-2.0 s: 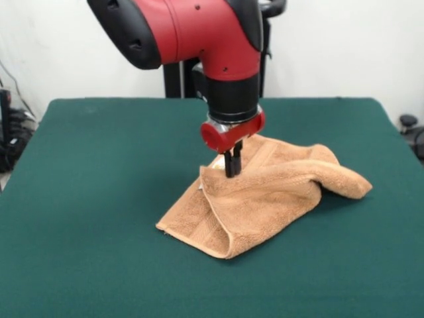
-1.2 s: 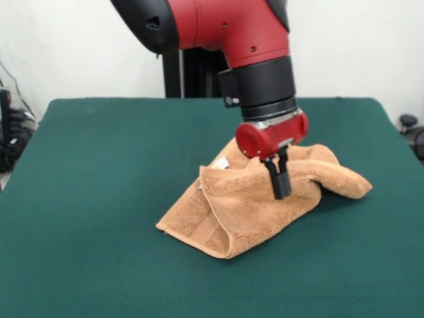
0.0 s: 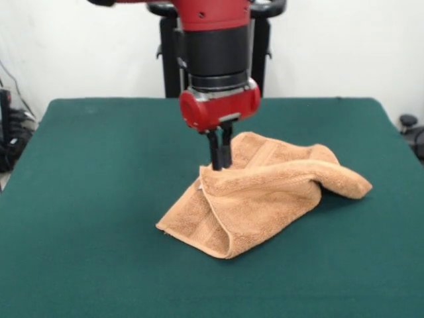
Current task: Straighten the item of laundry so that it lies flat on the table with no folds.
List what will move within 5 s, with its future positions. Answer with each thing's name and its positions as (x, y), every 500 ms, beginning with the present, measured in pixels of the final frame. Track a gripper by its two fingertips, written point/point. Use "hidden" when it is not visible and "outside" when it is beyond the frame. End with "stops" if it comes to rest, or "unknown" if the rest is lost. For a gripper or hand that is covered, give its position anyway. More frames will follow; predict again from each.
gripper: (228, 168)/(228, 168) (201, 160)/(191, 163) (200, 159)/(174, 166) (225, 165)/(201, 174) (236, 172)/(213, 182) (254, 177)/(234, 189) (266, 177)/(249, 190) (265, 175)/(248, 189) (265, 175)/(248, 190) (268, 177)/(255, 189) (263, 183)/(263, 183)

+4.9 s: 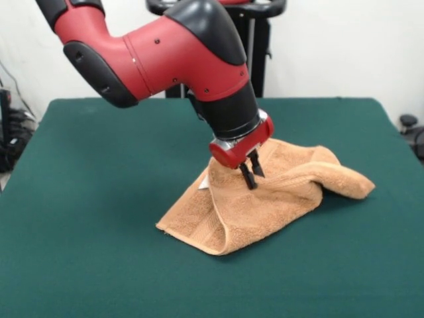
orange towel: (260, 192) (260, 192) (268, 193) (278, 196) (285, 200) (286, 204) stops
gripper: (263, 183)/(263, 183) (264, 184)/(264, 184) (290, 194)/(290, 194) (344, 193)/(344, 193) (359, 195)/(359, 195) (352, 197)/(343, 210) (395, 190)/(382, 203) (417, 171)/(399, 184) (376, 171)/(358, 184) (324, 169)/(305, 181) (292, 173)/(273, 184)

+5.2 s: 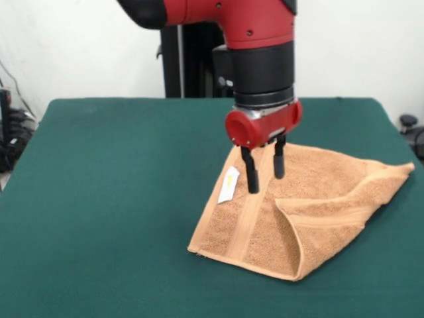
gripper: (277, 181)/(258, 192) (272, 197)/(252, 209) (262, 213)/(243, 225) (244, 229)/(244, 229) (276, 232)/(276, 232) (281, 233)/(281, 233) (281, 234)/(281, 234) (281, 235)/(281, 235) (283, 234)/(283, 234) (285, 221)/(285, 221) (288, 217)/(288, 217)

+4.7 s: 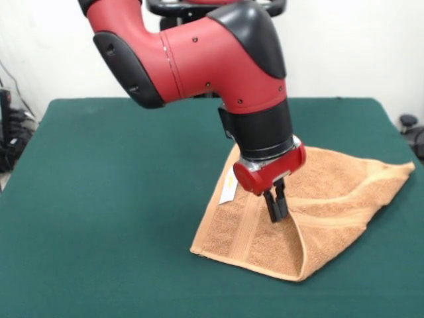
orange towel: (290, 205) (292, 206) (295, 207) (297, 207) (297, 207) (297, 207) (297, 207) (297, 207) (299, 207) stops
gripper: (285, 218)/(285, 218) (292, 219)/(292, 219) (320, 234)/(320, 234) (326, 238)/(326, 238) (325, 237)/(325, 237) (323, 236)/(323, 236) (326, 238)/(326, 238) (337, 240)/(337, 240) (354, 241)/(354, 241) (366, 246)/(366, 246) (371, 250)/(371, 250)

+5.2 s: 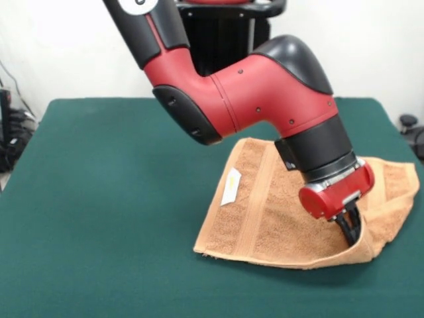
orange towel: (300, 205) (300, 208) (300, 209) (300, 209) (300, 209) (300, 209) (300, 208) (300, 209) (308, 211) (322, 213) (331, 213)
gripper: (371, 250)/(371, 250) (361, 247)/(361, 247) (334, 245)/(334, 245) (326, 247)/(326, 247) (332, 245)/(332, 245) (335, 241)/(335, 241) (343, 241)/(343, 241) (344, 242)/(344, 242) (388, 255)/(388, 255) outside (422, 257)/(422, 257)

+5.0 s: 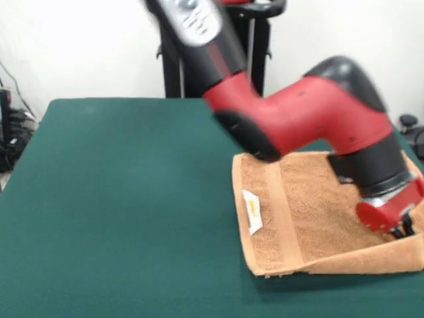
orange towel: (331, 213) (332, 219) (333, 223) stops
gripper: outside (419, 260)/(419, 260) (345, 259)/(345, 259) (239, 255)/(239, 255) (203, 248)/(203, 248) (220, 231)/(220, 231) (269, 220)/(269, 220) (296, 220)/(296, 220) (305, 225)/(305, 225) stops

